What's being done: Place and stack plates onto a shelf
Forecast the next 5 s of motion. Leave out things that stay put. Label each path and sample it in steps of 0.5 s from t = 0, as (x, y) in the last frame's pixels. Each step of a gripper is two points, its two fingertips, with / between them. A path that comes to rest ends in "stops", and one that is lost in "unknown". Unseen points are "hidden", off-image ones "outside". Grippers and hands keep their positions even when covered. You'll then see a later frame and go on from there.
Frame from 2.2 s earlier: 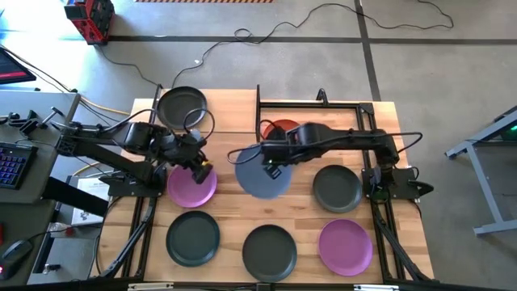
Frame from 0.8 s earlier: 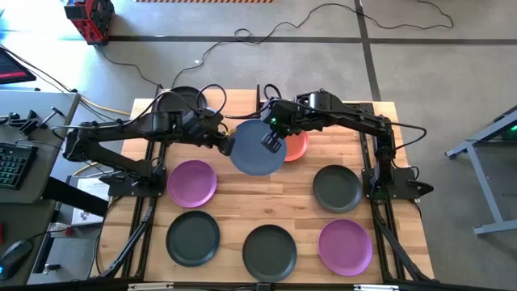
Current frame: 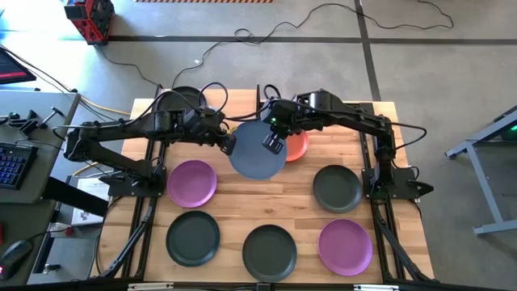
blue plate: (257, 150) (248, 143) (223, 111) (199, 99) (183, 102) (180, 104) (180, 106) stops
robot's left gripper: (234, 137)/(235, 137) (224, 132)/(224, 132) (199, 109)/(199, 109) (173, 103)/(173, 103) (154, 109)/(154, 109) (156, 110)/(156, 110) (152, 111)/(153, 111) (152, 112)/(155, 111) (159, 116)/(163, 115) (166, 131)/(170, 131) (173, 145)/(176, 146)
robot's right gripper: (274, 127)/(274, 126) (271, 119)/(275, 113) (274, 113)/(278, 107) (276, 110)/(279, 103) (277, 108)/(280, 101) (277, 108)/(280, 101) (277, 108)/(280, 101) (277, 108)/(280, 101) (274, 114)/(277, 108) (278, 141)/(281, 135) (278, 171)/(282, 166)

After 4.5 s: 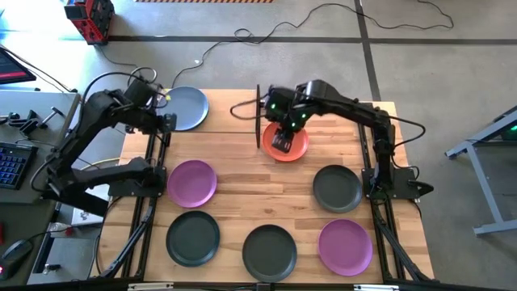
robot's left gripper: (166, 131)/(170, 131) (173, 145)/(176, 146) (184, 154)/(186, 156) (190, 187)/(191, 190) (190, 210)/(190, 215) (200, 215)/(199, 220) (206, 217)/(205, 221) (208, 216)/(206, 220) (210, 213)/(208, 217) (211, 213)/(209, 217) (210, 217)/(210, 217)
robot's right gripper: (278, 141)/(281, 135) (278, 171)/(282, 166) (264, 195)/(268, 190) (263, 198)/(267, 192) (281, 207)/(284, 200) (290, 205)/(291, 197) (297, 197)/(299, 189) (296, 186)/(298, 179) stops

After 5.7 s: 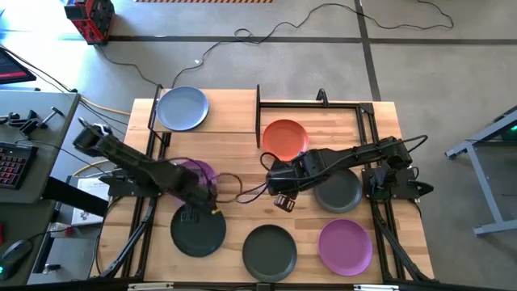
dark teal plate: (198, 229) (202, 200) (218, 179) (235, 166) (240, 161) (242, 159) (241, 157) (236, 148) (214, 127) (192, 106) (183, 99)
robot's left gripper: (201, 201)/(201, 201) (188, 176)/(188, 176) (199, 160)/(199, 160) (215, 150)/(215, 150) (217, 147)/(217, 147) (219, 144)/(220, 144) (220, 142)/(220, 142) (215, 136)/(216, 136) (191, 118)/(192, 118) (164, 106)/(164, 106) (156, 104)/(156, 104)
robot's right gripper: (284, 187)/(288, 181) (264, 177)/(270, 170) (252, 157)/(257, 151) (253, 149)/(258, 143) (256, 146)/(258, 144) (258, 143)/(258, 143) (256, 142)/(257, 142) (256, 134)/(260, 128) (260, 112)/(264, 105) (265, 104)/(270, 97) (266, 102)/(271, 95)

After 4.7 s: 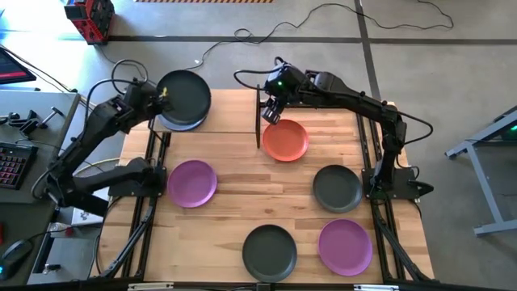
dark teal plate: (183, 98) (183, 100) (185, 103) (188, 106) stops
robot's left gripper: (159, 104)/(159, 104) (154, 104)/(155, 104) (159, 106)/(160, 106) (160, 108)/(162, 107) (162, 108)/(163, 107) (166, 106)/(167, 106) (201, 118)/(202, 118) (209, 149)/(210, 149) (202, 172)/(202, 173) (199, 180)/(199, 181) (200, 177)/(200, 178)
robot's right gripper: (266, 102)/(271, 95) (266, 102)/(271, 95) (267, 102)/(271, 95) (268, 103)/(272, 96) (268, 104)/(272, 96) (268, 104)/(272, 97) (276, 118)/(280, 111) (274, 144)/(276, 137) (274, 167)/(276, 160) (276, 160)/(278, 153) (288, 166)/(289, 159)

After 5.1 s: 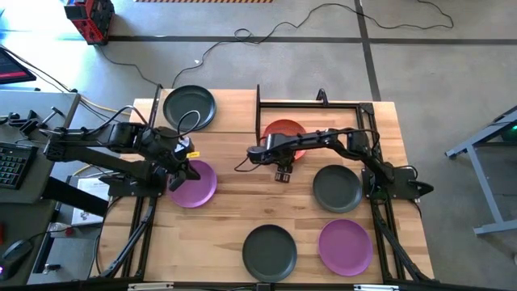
orange plate: (285, 140) (285, 139) (286, 139) (293, 137) (298, 127) (292, 100) (279, 73) (277, 72) (277, 78) (269, 94) (262, 110)
robot's left gripper: (200, 177)/(200, 178) (201, 175)/(201, 176) (201, 175)/(201, 175) (201, 175)/(201, 176) (201, 177)/(201, 178) (206, 164)/(207, 164) (218, 125)/(219, 126) (219, 101)/(220, 102) (225, 90)/(228, 90) (226, 95)/(228, 94) (227, 105)/(228, 104)
robot's right gripper: (290, 166)/(292, 159) (284, 161)/(285, 155) (286, 162)/(287, 157) (292, 157)/(292, 157) (293, 148)/(293, 148) (294, 125)/(294, 125) (288, 101)/(288, 101) (288, 99)/(288, 99) (291, 104)/(291, 104) (289, 116)/(289, 116) (284, 124)/(284, 124)

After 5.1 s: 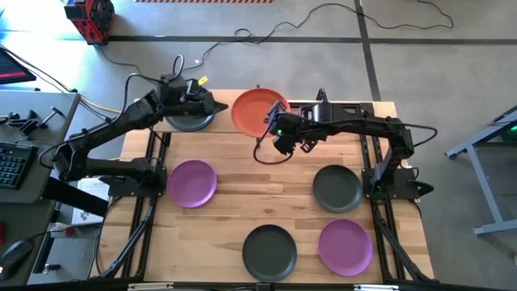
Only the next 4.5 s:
orange plate: (260, 113) (258, 117) (256, 117) (254, 115) (252, 113) (235, 109) (216, 106) (196, 102) (185, 102) (189, 103)
robot's left gripper: (227, 107)/(228, 107) (228, 113)/(230, 112) (229, 118)/(231, 118) (229, 115)/(229, 115) (228, 112)/(228, 112) (220, 112)/(220, 112) (195, 110)/(195, 110) (171, 108)/(171, 108) (159, 110)/(159, 110) (164, 111)/(164, 111)
robot's right gripper: (283, 126)/(283, 126) (281, 131)/(281, 131) (279, 131)/(279, 131) (275, 130)/(275, 130) (272, 125)/(272, 125) (275, 123)/(271, 116) (276, 121)/(273, 113) stops

